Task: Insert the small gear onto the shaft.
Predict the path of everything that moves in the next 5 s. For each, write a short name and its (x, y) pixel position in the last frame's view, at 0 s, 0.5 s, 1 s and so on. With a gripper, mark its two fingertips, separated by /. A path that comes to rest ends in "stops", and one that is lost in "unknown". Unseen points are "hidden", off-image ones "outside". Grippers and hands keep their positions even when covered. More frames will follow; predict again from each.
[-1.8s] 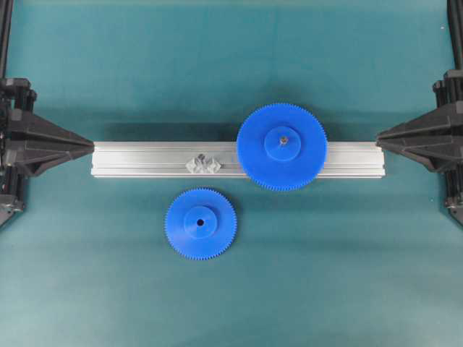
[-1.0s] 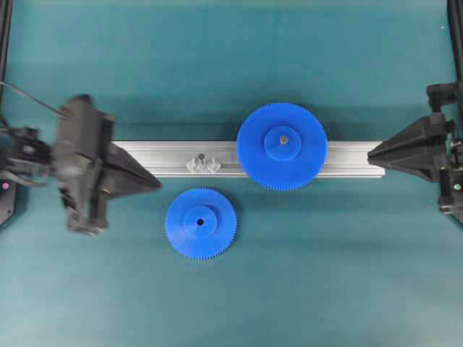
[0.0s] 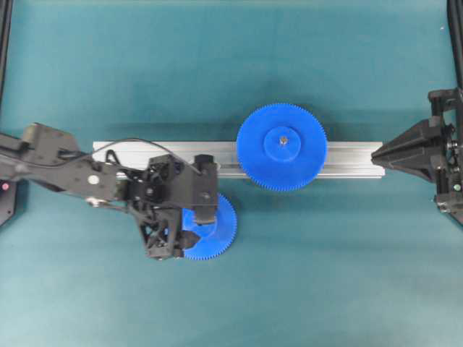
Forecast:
small blue gear: (200, 223) (200, 223) (200, 223) (199, 223) (188, 218) (179, 207) (189, 174) (202, 156) stops
robot's left gripper: (203, 196)/(202, 243) (207, 199)/(207, 245) (201, 200)/(201, 246) (194, 204)/(194, 240) (192, 200)/(189, 236) (190, 190)/(185, 228) (199, 145)/(195, 184) (217, 136)/(213, 173) (207, 145)/(205, 163) (186, 142)/(184, 160) (192, 154)/(190, 172)
robot's right gripper: (371, 162)/(371, 153) (374, 160)/(374, 151) (377, 159)/(376, 150) (380, 159)/(379, 150) (381, 160)/(381, 150) (384, 160)/(383, 151) (385, 155)/(385, 146) (388, 148)/(388, 139) stops

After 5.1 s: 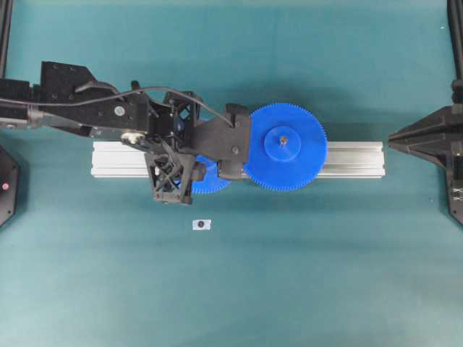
robot's left gripper: (191, 157)/(189, 175) (183, 156)/(181, 174) (186, 156)/(185, 174) (185, 146)/(181, 188) (189, 140)/(185, 183) (199, 127)/(198, 169) (211, 128)/(211, 169) (195, 122)/(195, 164) (203, 121)/(203, 163) (203, 134)/(203, 167) (215, 129)/(214, 163)

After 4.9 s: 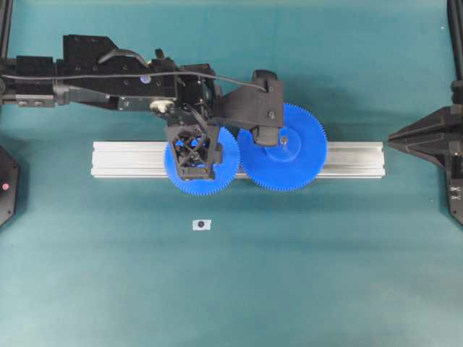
robot's left gripper: (219, 126)/(218, 161) (208, 126)/(208, 160) (164, 106)/(164, 146) (140, 103)/(140, 144) (124, 108)/(124, 148) (126, 125)/(124, 165) (128, 129)/(127, 169) stops
robot's right gripper: (387, 145)/(388, 136) (387, 145)/(388, 136) (388, 145)/(389, 136) (397, 141)/(397, 132) stops

